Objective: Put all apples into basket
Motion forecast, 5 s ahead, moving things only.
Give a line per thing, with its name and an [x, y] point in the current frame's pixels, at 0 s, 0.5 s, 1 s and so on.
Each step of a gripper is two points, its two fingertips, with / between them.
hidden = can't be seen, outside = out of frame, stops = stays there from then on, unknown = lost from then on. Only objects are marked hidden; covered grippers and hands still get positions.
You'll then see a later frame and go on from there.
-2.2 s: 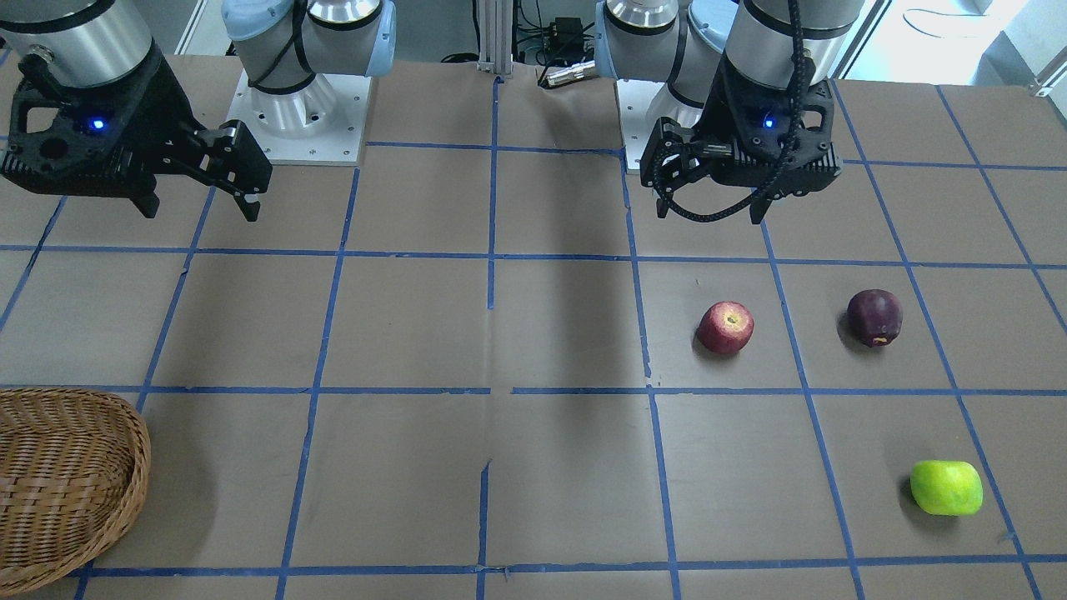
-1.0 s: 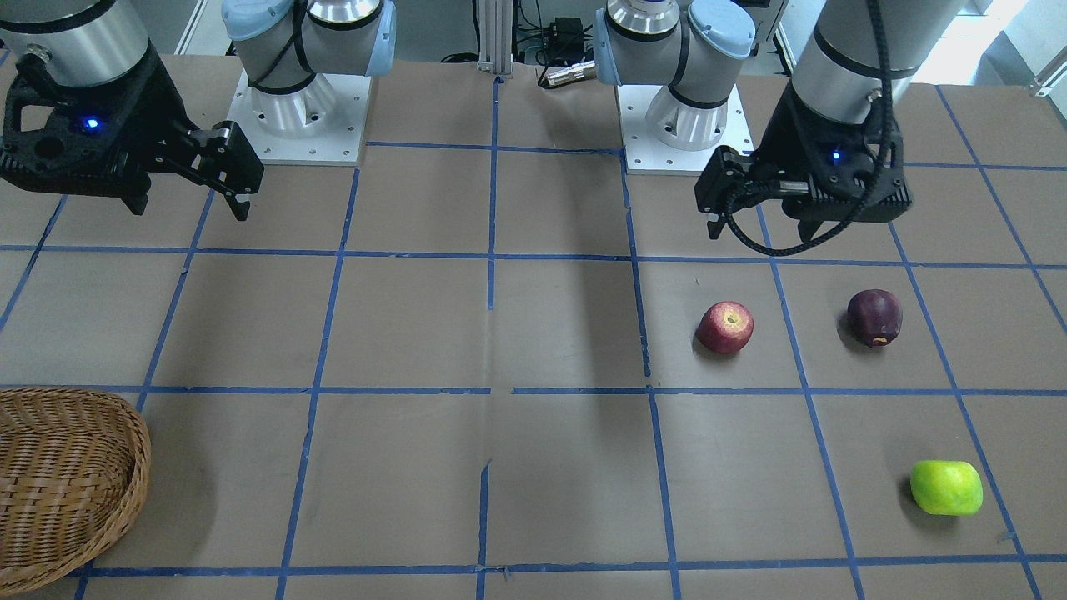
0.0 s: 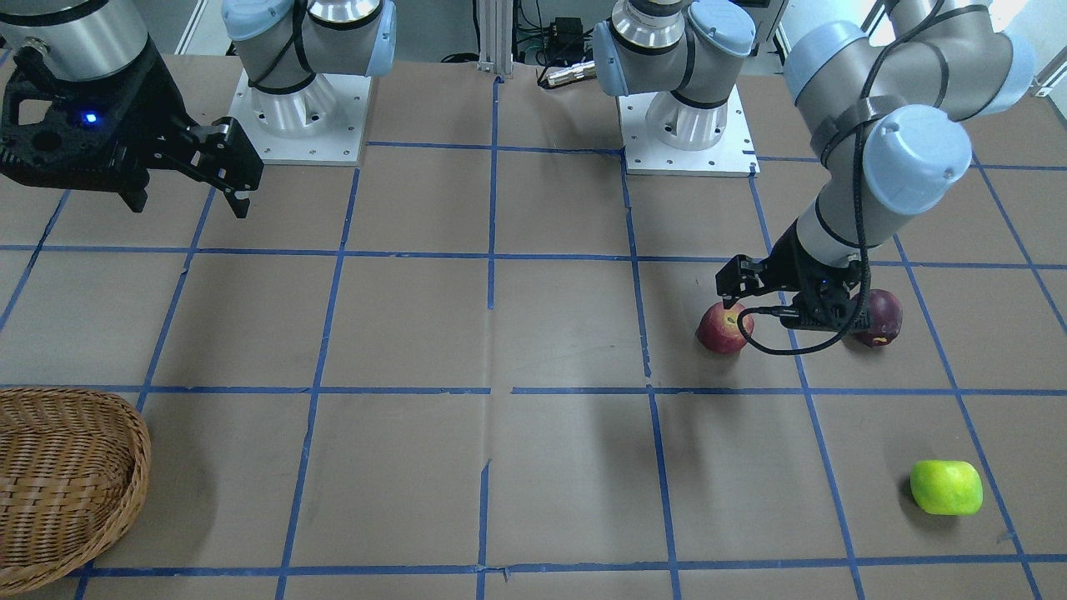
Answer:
red apple: [725, 328] [725, 328] [725, 328] [687, 337] [614, 354] [540, 371] [498, 382] stops
robot's left gripper: [792, 304]/[728, 301] [755, 318]/[699, 314] [747, 324]/[700, 321] [731, 334]/[687, 335] [626, 347]/[583, 358] [541, 354]/[497, 370] [517, 366]/[475, 385] [524, 363]/[468, 387] [581, 352]/[514, 364] [723, 313]/[650, 309] [837, 280]/[761, 273]
robot's right gripper: [242, 213]/[147, 207] [242, 212]/[148, 206] [242, 212]/[148, 206] [241, 214]/[146, 208] [242, 216]/[147, 210] [246, 220]/[151, 216] [253, 226]/[160, 222] [267, 249]/[178, 246] [291, 280]/[206, 278] [405, 319]/[329, 312] [485, 343]/[416, 336]

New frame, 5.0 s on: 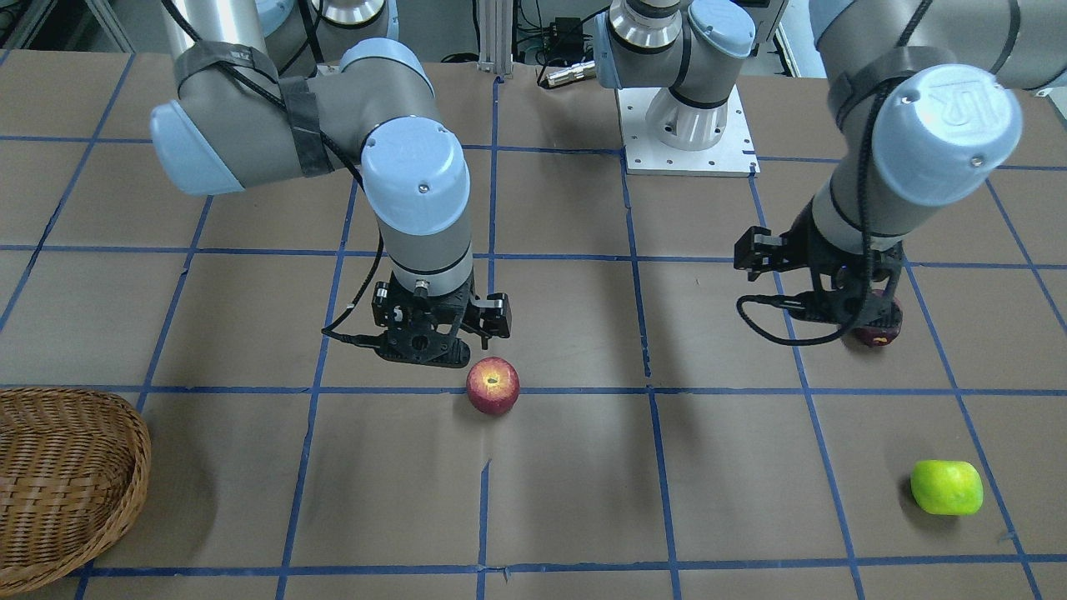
red apple: [492, 387] [492, 387] [492, 387] [492, 387] [492, 387] [346, 397] [177, 408] [25, 418] hidden hidden hidden
dark purple apple: [874, 317] [874, 317] [873, 317] [871, 317] [870, 317] [854, 316] [834, 316] [802, 317] [658, 339] [568, 360] [502, 379]
robot's left gripper: [828, 282]/[753, 275] [923, 283]/[850, 274] [941, 323]/[876, 311] [901, 330]/[843, 317] [894, 326]/[838, 314] [890, 325]/[838, 314] [882, 319]/[837, 311] [823, 320]/[776, 318] [677, 336]/[631, 343] [561, 353]/[514, 362] [528, 375]/[481, 383]
robot's right gripper: [481, 342]/[411, 334] [506, 361]/[441, 356] [521, 386]/[458, 383] [519, 384]/[459, 382] [515, 383]/[467, 380] [492, 383]/[439, 379] [284, 415]/[224, 400] [41, 410]/outside outside outside outside

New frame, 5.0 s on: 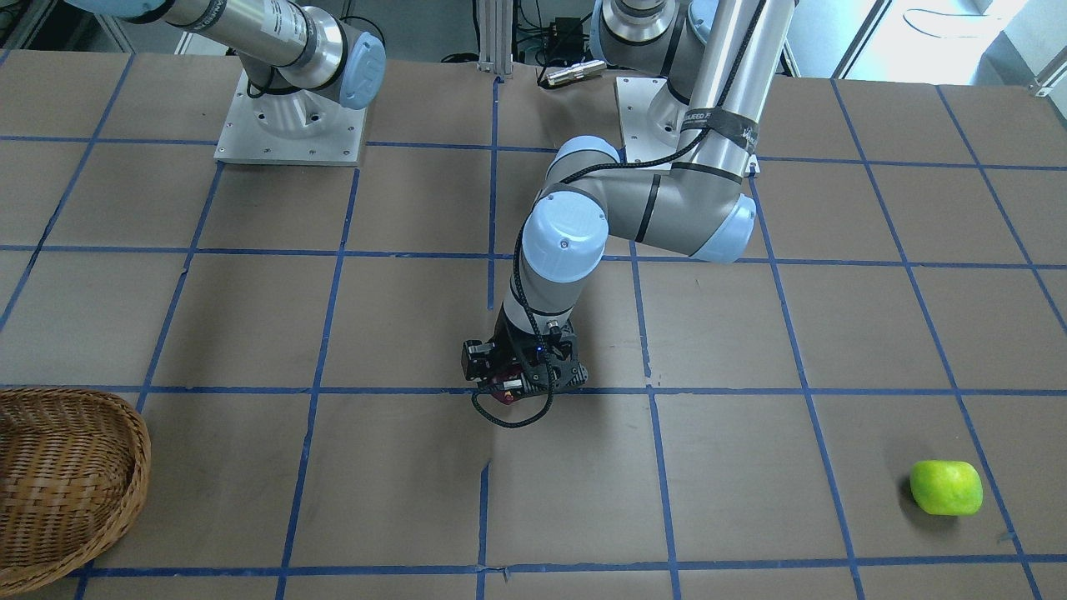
dark purple apple: [504, 378] [478, 388] [455, 396] [459, 393] [463, 394] [465, 398] [465, 398] [464, 399] [462, 402] [458, 405] [454, 407]
green apple: [945, 487] [945, 487] [945, 487] [945, 487] [945, 487] [945, 487] [945, 487] [945, 487] [945, 489] [926, 478] [882, 451]
robot's left gripper: [529, 374]/[483, 383] [529, 371]/[470, 382] [575, 364]/[510, 367] [734, 368]/[667, 363] [875, 402]/[811, 399] [960, 445]/[888, 440] [1014, 468]/[943, 464] [1003, 479]/[934, 475] [979, 484]/[916, 479] [970, 484]/[912, 478] [931, 462]/[870, 456]
robot's right gripper: outside outside [55, 439]/outside [298, 407]/[215, 412] [447, 366]/[375, 386] [490, 362]/[428, 384] [498, 363]/[439, 385] [504, 370]/[446, 392] [501, 377]/[442, 398] [492, 384]/[431, 402] [492, 386]/[435, 403]

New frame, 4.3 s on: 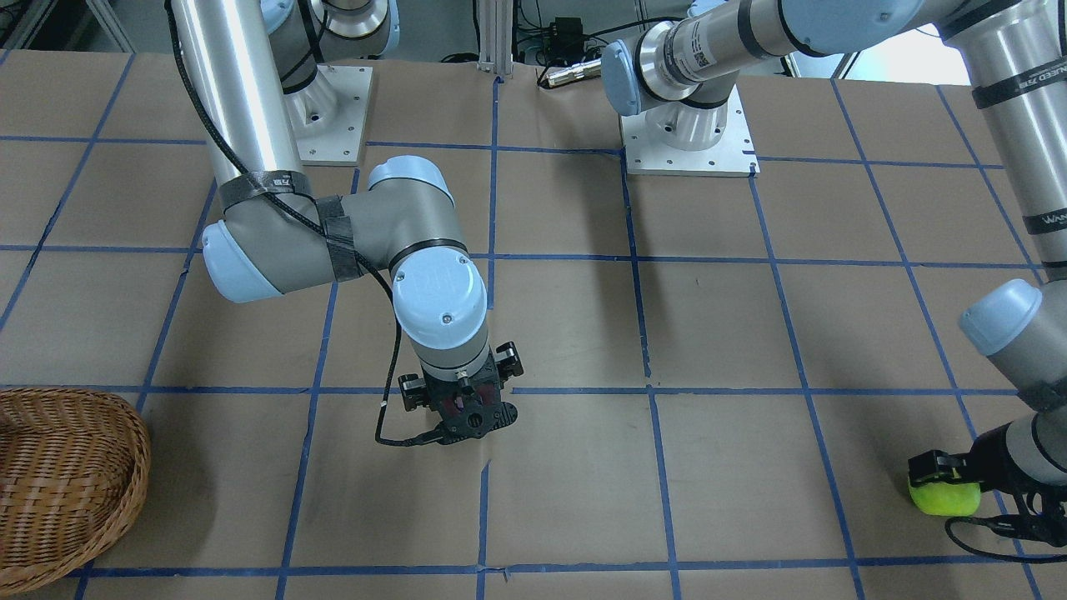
dark purple apple: [460, 403] [456, 406] [452, 409] [336, 416] [116, 427] [15, 449] [1, 474] stops
green apple: [945, 490] [902, 463] [858, 436] [762, 415] [617, 398] [528, 380] [487, 365] [477, 365] stops
robot's left gripper: [973, 485]/[913, 479] [954, 474]/[895, 468] [907, 439]/[845, 435] [813, 388]/[747, 386] [660, 382]/[597, 382] [536, 367]/[479, 367] [514, 354]/[460, 355] [523, 359]/[459, 359] [602, 321]/[531, 317] [707, 230]/[629, 223] [727, 200]/[652, 191]
robot's right gripper: [497, 382]/[436, 401] [492, 383]/[432, 400] [492, 390]/[437, 407] [426, 401]/[366, 412] [137, 434]/[68, 424] [19, 459]/outside [14, 487]/outside [1, 485]/outside [104, 453]/[24, 445] [355, 385]/[276, 394] [472, 340]/[406, 354]

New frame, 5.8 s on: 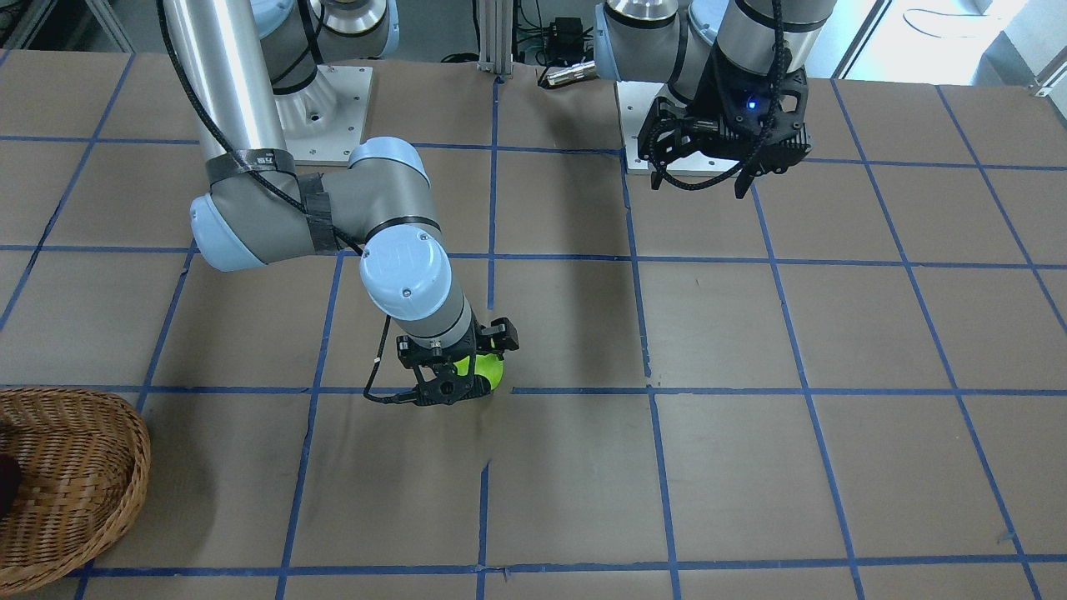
green apple: [477, 368] [477, 369] [428, 381] [285, 412] [143, 442] [95, 457] [71, 471] [81, 491] [80, 499] [76, 505] [75, 507]
robot's left gripper: [733, 194]/[657, 186] [735, 187]/[659, 180] [731, 179]/[655, 171] [730, 176]/[655, 169] [731, 178]/[656, 171] [726, 176]/[651, 167] [726, 174]/[651, 164] [727, 174]/[651, 165] [727, 173]/[652, 164] [726, 173]/[651, 164] [735, 175]/[660, 168]
robot's right gripper: [497, 353]/[438, 363] [502, 366]/[445, 375] [494, 379]/[442, 388] [370, 423]/[306, 424] [175, 464]/[106, 460] [100, 475]/[32, 474] [98, 485]/[32, 486] [93, 483]/[16, 484] [84, 400]/[2, 395] [172, 274]/[86, 266] [244, 198]/[162, 193]

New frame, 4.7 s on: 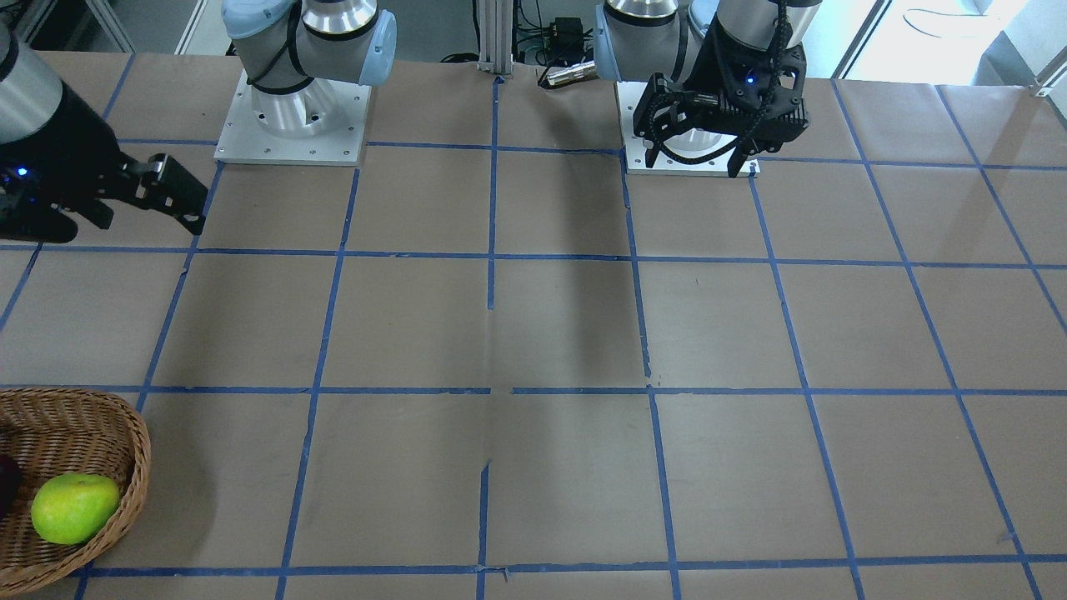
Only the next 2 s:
robot's left gripper: [726, 173]/[652, 164] [740, 176]/[666, 169] [747, 179]/[673, 172] [745, 173]/[672, 165] [745, 168]/[670, 160]
robot's right gripper: [200, 230]/[115, 223] [267, 195]/[185, 189] [278, 192]/[193, 186] stops

